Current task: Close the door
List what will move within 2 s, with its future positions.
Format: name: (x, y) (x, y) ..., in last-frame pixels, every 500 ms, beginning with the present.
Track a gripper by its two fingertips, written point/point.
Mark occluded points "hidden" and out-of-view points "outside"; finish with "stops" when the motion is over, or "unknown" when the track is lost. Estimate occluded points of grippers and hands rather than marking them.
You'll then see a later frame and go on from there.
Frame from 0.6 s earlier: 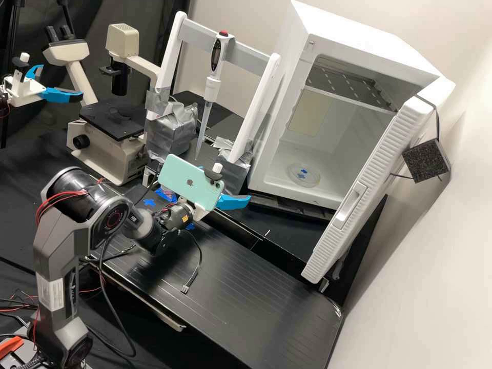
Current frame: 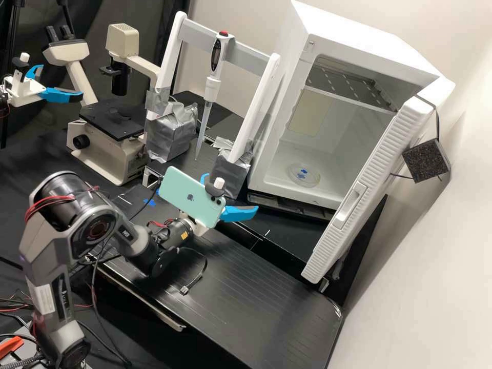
white incubator door: (380, 177) (380, 177) (380, 177) (377, 175) (372, 170)
robot's right gripper: (260, 213)/(201, 174) (309, 261)/(255, 195) (339, 277)/(288, 207) (347, 267)/(294, 201) (333, 257)/(281, 191)

